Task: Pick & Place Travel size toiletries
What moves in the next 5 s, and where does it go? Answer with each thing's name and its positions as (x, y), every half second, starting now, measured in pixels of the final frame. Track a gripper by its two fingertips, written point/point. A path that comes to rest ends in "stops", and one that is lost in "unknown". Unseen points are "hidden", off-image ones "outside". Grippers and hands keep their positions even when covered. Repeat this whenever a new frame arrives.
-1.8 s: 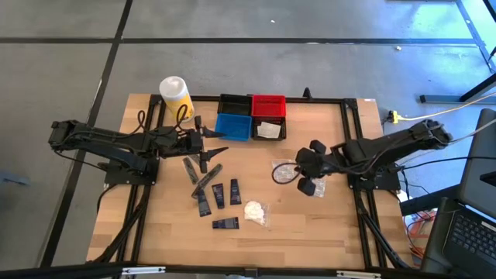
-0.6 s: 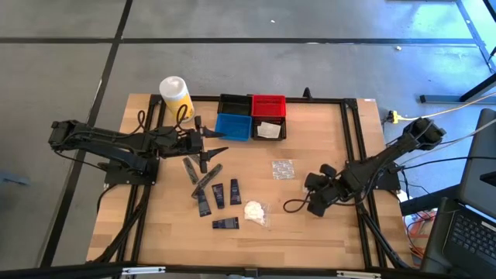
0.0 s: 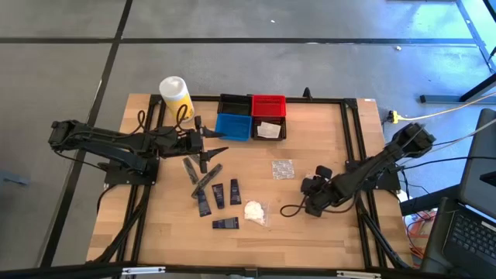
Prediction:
robot's right gripper: (307, 195)/(310, 186) (306, 192)/(308, 187) (307, 189)/(307, 189) (307, 188)/(307, 188) (303, 184)/(303, 184) (302, 183)/(302, 183) (298, 187)/(300, 183) (296, 192)/(300, 182) (298, 192)/(299, 186) (298, 190)/(299, 189) (299, 192)/(300, 190)

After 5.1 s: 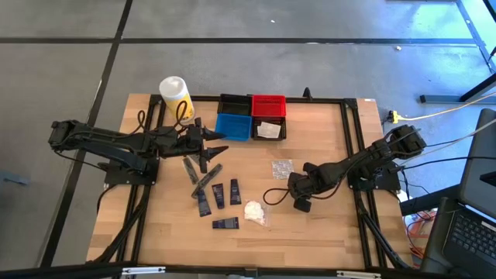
clear plastic packet: hidden hidden hidden hidden (288, 146) (270, 126) stops
robot's right gripper: (299, 192)/(300, 190) (299, 192)/(300, 189) (299, 192)/(300, 191) (304, 179)/(304, 179) (284, 150)/(285, 150) (265, 132)/(265, 132) (262, 128)/(262, 128) (265, 129)/(265, 129) stops

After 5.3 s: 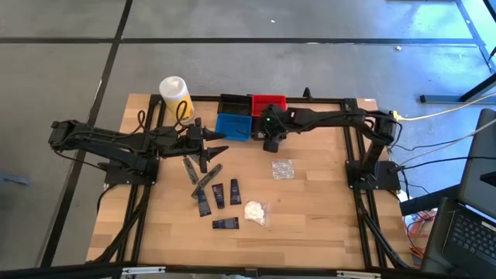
robot's right gripper: (263, 134)/(263, 130) (261, 150)/(261, 150) (269, 173)/(269, 173) (277, 183)/(277, 182) (290, 181)/(291, 179) (293, 182)/(297, 179) (294, 179)/(299, 177) (290, 178)/(296, 176) (291, 179)/(294, 177) stops

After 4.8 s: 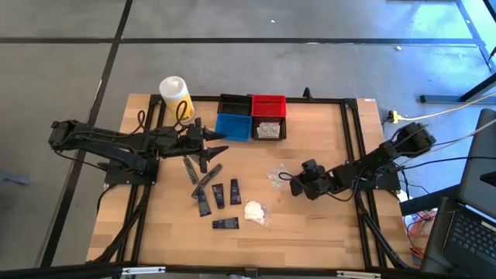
clear plastic packet: (279, 176) (279, 176) (279, 176) (279, 176) (278, 176) (278, 177) (277, 177) (276, 173) (273, 168) (270, 155) (267, 140)
robot's right gripper: (293, 178)/(293, 178) (292, 176)/(292, 176) (295, 181)/(299, 179) (292, 181)/(298, 179) (288, 181)/(292, 179) (289, 182)/(291, 181) (292, 180)/(292, 180) (291, 180)/(291, 180) (285, 171)/(285, 171) (276, 154)/(276, 154) (274, 136)/(274, 136)

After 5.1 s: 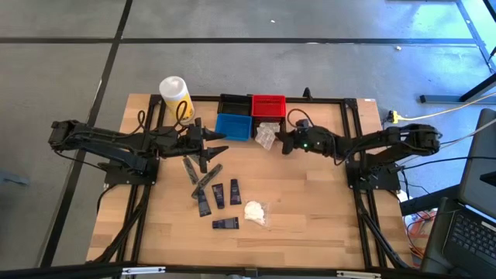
clear plastic packet: (266, 137) (270, 126) (265, 126) (262, 126) (262, 127) (264, 129) stops
robot's right gripper: (275, 133)/(275, 133) (281, 121)/(281, 121) (271, 121)/(271, 121) (262, 122)/(262, 122) (268, 127)/(268, 127) (271, 137)/(271, 137) (271, 136)/(273, 135) (266, 137)/(272, 132) (269, 156)/(269, 155) (275, 152)/(276, 152) (280, 144)/(280, 144)

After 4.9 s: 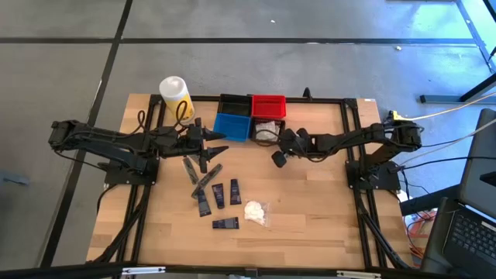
robot's left gripper: (227, 137)/(229, 147) (227, 137)/(229, 147) (227, 137)/(229, 146) (206, 126)/(213, 131) (204, 132)/(212, 136) (206, 133)/(213, 136) (221, 134)/(226, 140) (217, 161)/(214, 173) (211, 151)/(210, 163) stops
robot's right gripper: (279, 146)/(279, 146) (279, 147)/(279, 147) (286, 135)/(286, 135) (297, 122)/(297, 122) (297, 123)/(297, 123) (297, 123)/(297, 123) (296, 124)/(296, 124) (296, 125)/(296, 125) (290, 130)/(290, 130) (281, 143)/(281, 141) (281, 151)/(281, 150)

